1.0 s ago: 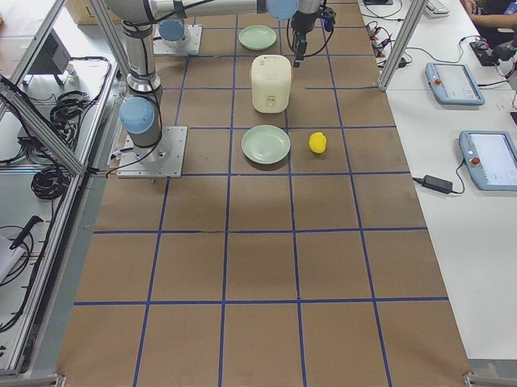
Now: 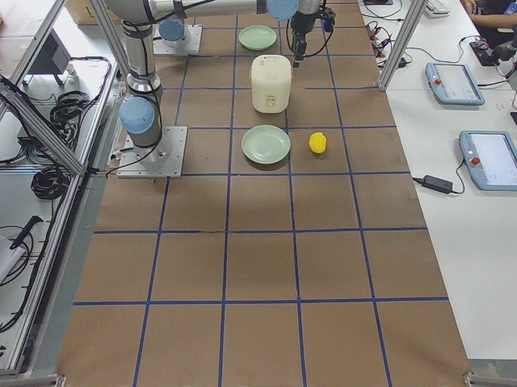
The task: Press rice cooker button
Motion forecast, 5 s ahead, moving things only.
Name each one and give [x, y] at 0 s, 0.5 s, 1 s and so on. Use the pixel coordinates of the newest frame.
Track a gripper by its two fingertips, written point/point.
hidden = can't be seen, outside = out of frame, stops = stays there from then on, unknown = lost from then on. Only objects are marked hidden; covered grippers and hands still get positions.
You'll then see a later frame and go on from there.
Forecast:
cream rice cooker lid: [271, 67] [271, 67] [271, 67] [271, 67] [271, 67] [271, 67] [271, 67] [271, 67] [271, 67] [271, 57] [270, 48]
black robot gripper: [295, 67]/[296, 67] [293, 67]/[295, 67] [289, 69]/[291, 69] [283, 70]/[284, 70] [280, 72]/[282, 72] [279, 74]/[280, 74] [277, 75]/[279, 75] [275, 76]/[277, 76] [274, 77]/[275, 77] [279, 69]/[281, 69] [285, 66]/[287, 66]

